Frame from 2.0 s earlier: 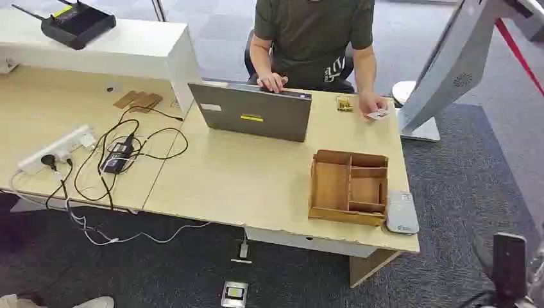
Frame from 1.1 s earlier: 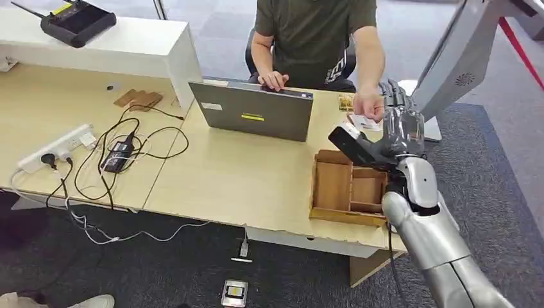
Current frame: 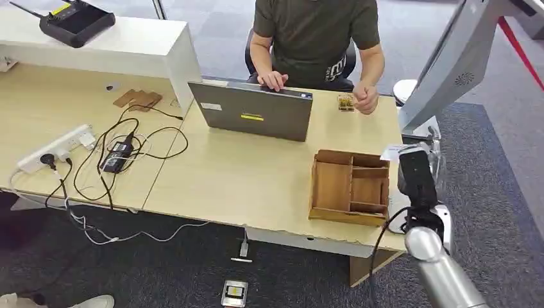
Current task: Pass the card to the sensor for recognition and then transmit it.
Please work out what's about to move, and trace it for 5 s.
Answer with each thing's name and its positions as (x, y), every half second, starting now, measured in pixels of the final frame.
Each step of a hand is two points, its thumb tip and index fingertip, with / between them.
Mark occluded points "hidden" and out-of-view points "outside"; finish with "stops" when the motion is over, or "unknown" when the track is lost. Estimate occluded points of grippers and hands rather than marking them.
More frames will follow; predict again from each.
white card: (395, 153) (428, 199) (418, 208) (410, 198) (399, 159) (363, 125) (353, 120) (340, 110) (327, 99) stops
human hand on the right: (357, 96)/(355, 105) (361, 107)/(358, 114) (361, 107)/(357, 113) (361, 107)/(357, 113) (358, 103)/(354, 110) (343, 93)/(344, 102) (339, 114)/(346, 117) (330, 102)/(333, 105) (321, 89)/(320, 93) (325, 83)/(323, 88) (343, 98)/(348, 109)
right robot hand: (405, 151)/(418, 144) (439, 197)/(451, 194) (426, 206)/(438, 202) (414, 195)/(426, 189) (397, 154)/(409, 146) (358, 125)/(368, 116) (355, 129)/(365, 116) (364, 160)/(376, 131) (372, 191)/(387, 147) (369, 212)/(383, 165) (363, 225)/(375, 177)

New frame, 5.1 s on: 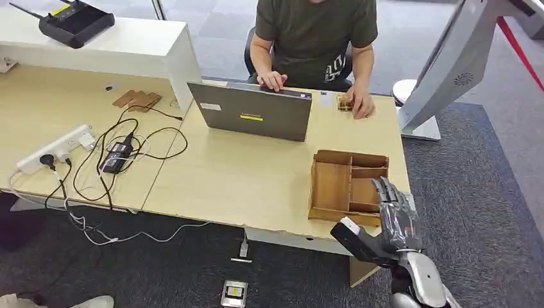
small brown card: hidden hidden hidden hidden hidden hidden hidden (363, 196) (359, 157) (347, 141) (345, 114)
human hand on the right: (348, 101)/(354, 114) (347, 101)/(353, 114) (347, 101)/(351, 114) (347, 101)/(351, 114) (347, 101)/(351, 114) (347, 101)/(351, 113) (346, 101)/(350, 113) (347, 101)/(351, 112) (348, 100)/(352, 111) (341, 120)/(347, 123) (338, 101)/(343, 108)
right robot hand: (361, 228)/(373, 180) (362, 228)/(372, 180) (362, 228)/(372, 180) (359, 229)/(369, 183) (359, 231)/(369, 185) (359, 227)/(370, 188) (358, 218)/(367, 198) (357, 196)/(366, 186) (357, 153)/(369, 143) (345, 137)/(357, 127) (350, 137)/(362, 108)

